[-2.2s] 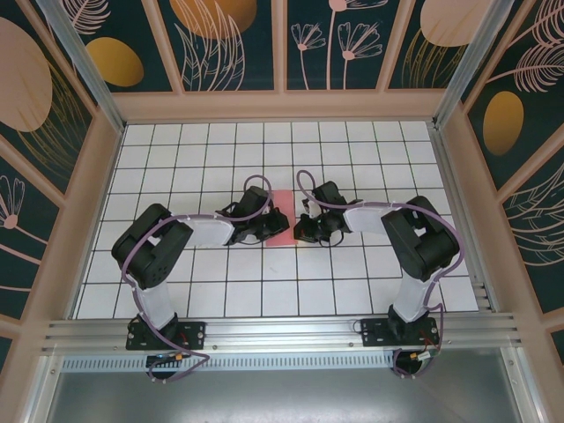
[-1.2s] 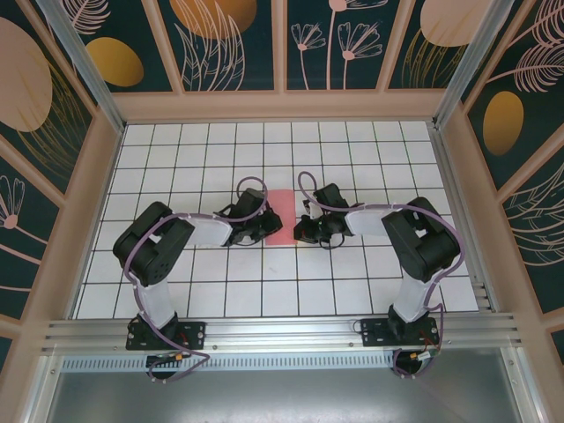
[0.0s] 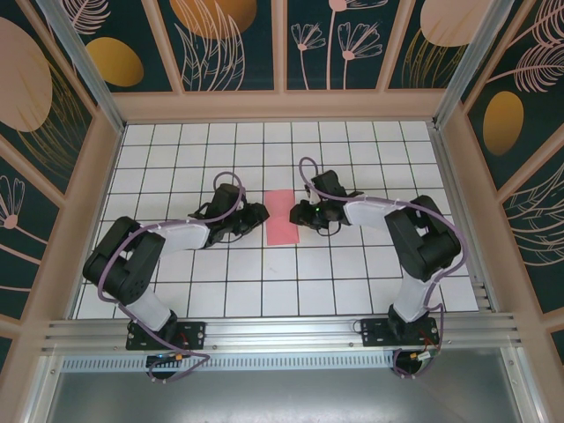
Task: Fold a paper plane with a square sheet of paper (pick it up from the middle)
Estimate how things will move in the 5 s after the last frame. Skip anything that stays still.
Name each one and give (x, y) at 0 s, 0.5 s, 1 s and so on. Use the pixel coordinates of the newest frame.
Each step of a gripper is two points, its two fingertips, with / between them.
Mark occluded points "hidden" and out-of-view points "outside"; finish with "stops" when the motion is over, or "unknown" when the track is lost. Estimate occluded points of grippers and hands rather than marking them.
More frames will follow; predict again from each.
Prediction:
pink folded paper: (281, 217) (281, 217) (281, 217) (281, 217) (281, 217) (281, 217) (282, 215) (274, 204) (246, 186) (230, 185) (252, 188)
robot's left gripper: (260, 220)/(268, 215) (270, 223)/(277, 217) (272, 227)/(279, 221) (272, 227)/(279, 222) (272, 228)/(280, 221) (278, 221)/(286, 214) (281, 216)/(286, 213) (277, 206)/(279, 206) (242, 179)/(244, 179) (244, 195)/(246, 195) (264, 201)/(266, 202)
robot's right gripper: (292, 220)/(299, 222) (296, 216)/(297, 217) (293, 218)/(296, 219) (290, 218)/(295, 221) (295, 219)/(295, 219) (296, 220)/(297, 220) (304, 202)/(315, 207) (325, 193)/(343, 202) (337, 201)/(357, 212) (343, 213)/(364, 225) (344, 215)/(365, 227)

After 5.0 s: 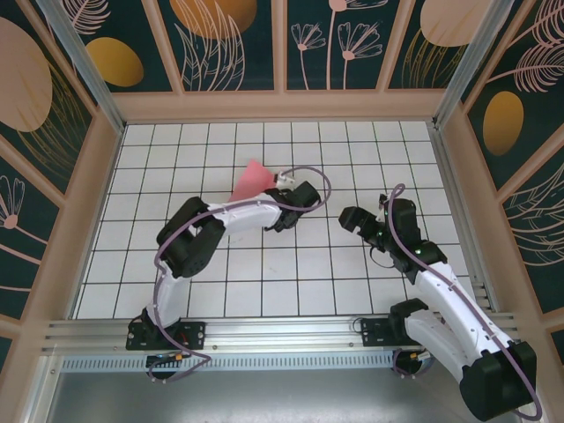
pink folded paper: (252, 188) (278, 202) (274, 210) (275, 214) (279, 215) (285, 229) (285, 229) (285, 219) (286, 209) (284, 210) (275, 219)
robot's left gripper: (264, 200)/(266, 201) (270, 212)/(283, 217) (267, 198)/(299, 200) (247, 215)/(269, 213) (256, 219)/(275, 213) (264, 238)/(282, 230) (263, 236)/(279, 229) (268, 220)/(281, 215) (274, 202)/(281, 200) (281, 194)/(288, 193) (267, 203)/(274, 201)
robot's right gripper: (344, 215)/(365, 227) (357, 214)/(379, 229) (339, 219)/(360, 232) (307, 218)/(330, 229) (310, 218)/(332, 230) (303, 225)/(314, 232) (289, 211)/(296, 214) (287, 200)/(294, 202) (300, 192)/(310, 198) (308, 208)/(317, 214) (302, 221)/(312, 227)

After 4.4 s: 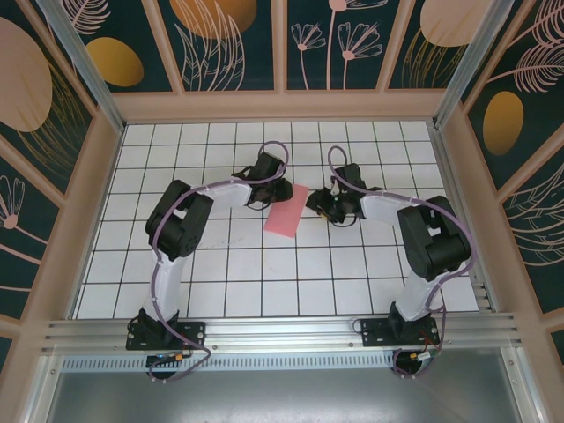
pink folded paper: (286, 208) (276, 217) (271, 224) (271, 224) (271, 224) (271, 224) (278, 225) (286, 226) (289, 226) (290, 225) (288, 221)
robot's left gripper: (282, 193)/(289, 192) (271, 199)/(278, 197) (259, 212)/(265, 208) (259, 212)/(266, 208) (259, 211)/(266, 208) (259, 211)/(266, 208) (261, 215)/(268, 212) (276, 215)/(283, 213) (278, 222)/(283, 221) stops
robot's right gripper: (308, 206)/(318, 212) (305, 214)/(314, 221) (289, 237)/(297, 243) (278, 240)/(286, 245) (283, 241)/(291, 246) (279, 242)/(286, 247) (288, 243)/(289, 244) (299, 248)/(300, 248) (301, 246)/(302, 247) (301, 244)/(302, 245) (289, 232)/(290, 233)

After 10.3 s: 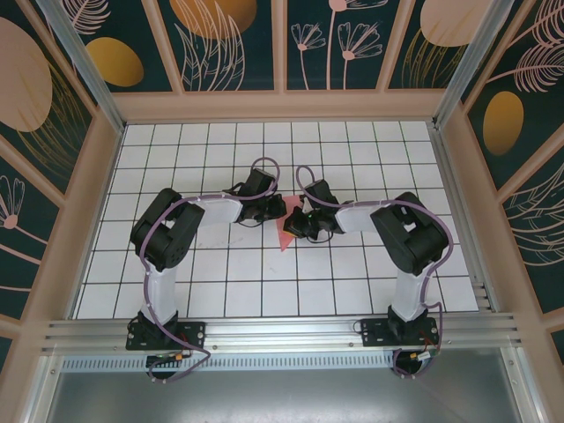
robot's left gripper: (282, 211)/(284, 211) (282, 211)/(284, 211) (271, 206)/(278, 204) (267, 210)/(270, 209) (281, 223)/(282, 222) stops
robot's right gripper: (285, 230)/(285, 230) (286, 230)/(286, 231) (280, 227)/(287, 231) (285, 230)/(287, 231) (286, 230)/(287, 231) (286, 230)/(287, 231) (291, 229)/(292, 229) (297, 227)/(298, 228) (303, 219)/(303, 220) (310, 209)/(311, 209) (293, 237)/(293, 237)

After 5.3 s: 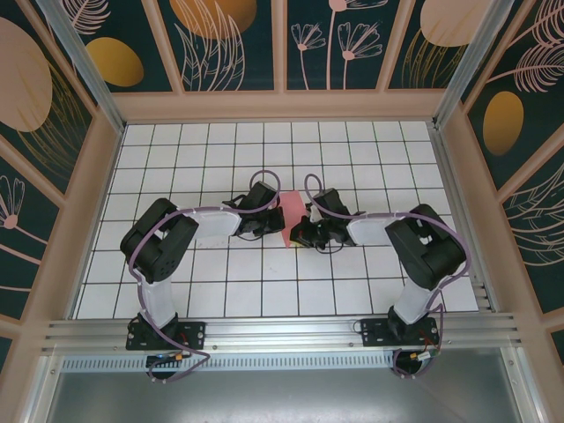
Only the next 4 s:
robot's left gripper: (280, 225)/(281, 225) (280, 225)/(281, 225) (280, 225)/(281, 225) (280, 225)/(281, 225) (281, 224)/(281, 224) (273, 230)/(277, 229) (287, 241)/(287, 241) (284, 241)/(285, 241) (282, 241)/(282, 240)

